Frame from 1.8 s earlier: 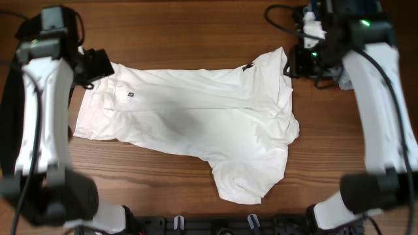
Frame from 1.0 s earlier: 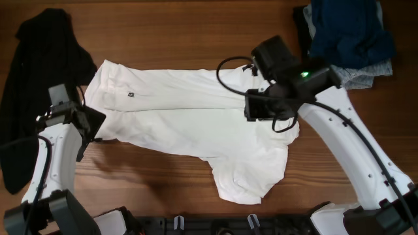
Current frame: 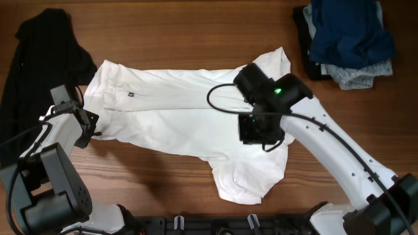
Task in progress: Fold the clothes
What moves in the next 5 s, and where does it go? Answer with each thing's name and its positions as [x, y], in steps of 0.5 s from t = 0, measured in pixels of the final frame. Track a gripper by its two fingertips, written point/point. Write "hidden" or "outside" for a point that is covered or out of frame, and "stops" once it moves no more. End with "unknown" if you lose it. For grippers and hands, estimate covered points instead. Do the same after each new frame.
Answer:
white t-shirt with black print: [204, 119] [204, 119] [204, 119] [203, 118] [203, 117] [202, 117] [202, 117] [202, 117] [202, 116] [199, 116] [202, 104]
robot's left gripper: [85, 131]/[85, 131] [86, 132]/[86, 132] [86, 132]/[86, 132] [86, 133]/[86, 133] [84, 132]/[84, 132] [76, 125]/[76, 125] [77, 125]/[77, 124] [77, 125]/[77, 125] [77, 126]/[77, 126] [71, 128]/[71, 128] [64, 113]/[64, 113]
robot's right gripper: [246, 141]/[256, 141] [239, 182]/[255, 184] [242, 199]/[259, 203] [248, 206]/[251, 207] [254, 182]/[254, 182] [265, 174]/[266, 174] [257, 185]/[269, 189] [253, 188]/[268, 192] [260, 190]/[260, 190] [276, 163]/[277, 163] [287, 101]/[287, 101]

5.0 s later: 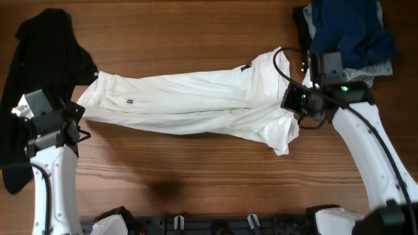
white t-shirt with black print: [202, 104] [202, 101] [202, 101] [202, 102] [202, 103] [202, 104] [191, 102] [217, 102] stops
robot's left gripper: [64, 113]/[64, 113] [78, 99]/[78, 99] [75, 108]/[95, 86] [77, 95]/[104, 89] [92, 95]/[104, 92] [100, 108]/[100, 108] [91, 84]/[91, 84] [164, 85]/[165, 85] [174, 89]/[199, 94] [145, 101]/[173, 101] [164, 106]/[183, 107]
robot's right gripper: [287, 101]/[287, 101] [277, 80]/[278, 80] [264, 66]/[292, 73] [266, 68]/[297, 72] [263, 70]/[294, 73] [264, 71]/[293, 74] [264, 72]/[293, 75] stops

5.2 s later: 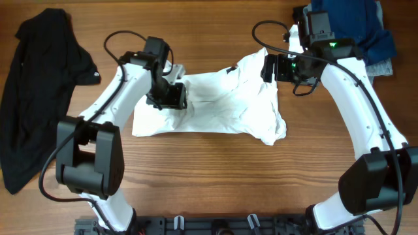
white t-shirt with black print: [217, 102] [217, 102] [217, 102] [217, 102] [217, 102] [217, 102] [217, 102] [217, 102] [216, 102] [224, 101] [226, 100]
robot's left gripper: [175, 105]/[187, 106] [209, 113]/[220, 115] [180, 104]/[199, 104] [163, 103]/[171, 103] [189, 110]/[193, 110] [196, 107]/[209, 110] [145, 76]/[166, 75] [120, 78]/[142, 75] [119, 79]/[142, 75] [116, 79]/[140, 75] [115, 79]/[140, 75]
robot's right gripper: [263, 74]/[294, 77] [263, 74]/[294, 77] [262, 73]/[293, 76] [262, 71]/[293, 74] [262, 70]/[293, 73] [262, 71]/[292, 74] [261, 85]/[286, 92] [256, 95]/[277, 103] [248, 104]/[248, 104] [285, 95]/[286, 96] [241, 87]/[241, 87]

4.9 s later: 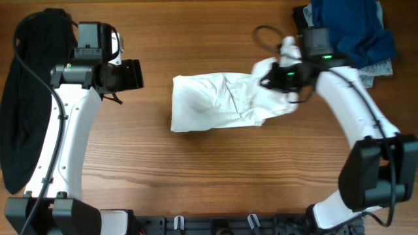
white t-shirt with black print: [231, 99] [212, 103] [205, 104] [203, 104] [201, 109] [201, 109] [201, 109] [198, 106] [194, 103] stops
robot's left gripper: [115, 79]/[140, 75] [115, 79]/[141, 75] [116, 80]/[140, 75] [84, 77]/[109, 68] [78, 76]/[103, 65] [78, 75]/[103, 65] [78, 75]/[103, 65] [77, 74]/[103, 63] stops
robot's right gripper: [258, 84]/[258, 84] [208, 96]/[209, 96] [178, 95]/[188, 92] [169, 107]/[182, 102] [195, 110]/[211, 104] [195, 110]/[210, 104] [198, 99]/[206, 96] [183, 73]/[183, 73] [154, 87]/[181, 81] [190, 100]/[204, 94] [193, 114]/[198, 111]

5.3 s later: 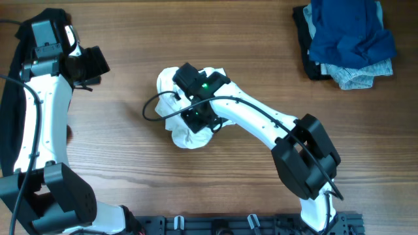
white t-shirt with black print: [194, 106] [190, 107] [190, 107] [190, 107] [190, 107] [194, 104] [214, 86] [223, 81] [226, 80] [229, 80] [246, 60]
robot's left gripper: [78, 71]/[104, 61] [79, 71]/[104, 61] [94, 81]/[123, 71] [146, 96]/[169, 94] [105, 90]/[127, 77] [99, 91]/[120, 77] [99, 91]/[120, 77] [98, 89]/[119, 75] stops
robot's right gripper: [196, 124]/[196, 123] [163, 122]/[184, 108] [203, 76]/[233, 73] [246, 54]/[276, 58] [203, 97]/[231, 92] [198, 123]/[222, 117] [228, 93]/[253, 89] [228, 63]/[257, 53] [200, 93]/[223, 75] [204, 94]/[216, 85] [235, 71]/[237, 70]

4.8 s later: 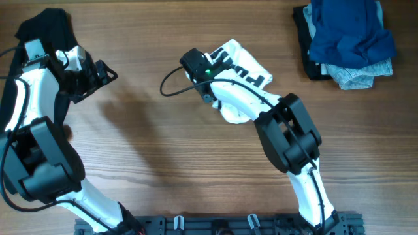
white t-shirt with black print: [231, 80] [269, 29] hidden hidden [366, 27] [356, 26] [346, 25] [344, 25] [343, 24] [341, 24] [340, 23]
robot's right gripper: [221, 85]/[222, 84] outside outside outside [311, 24]/[343, 16] outside [358, 13]/[366, 14] [330, 21]/[356, 30] [338, 18]/[368, 27] [334, 21]/[371, 26] [335, 27]/[359, 57]

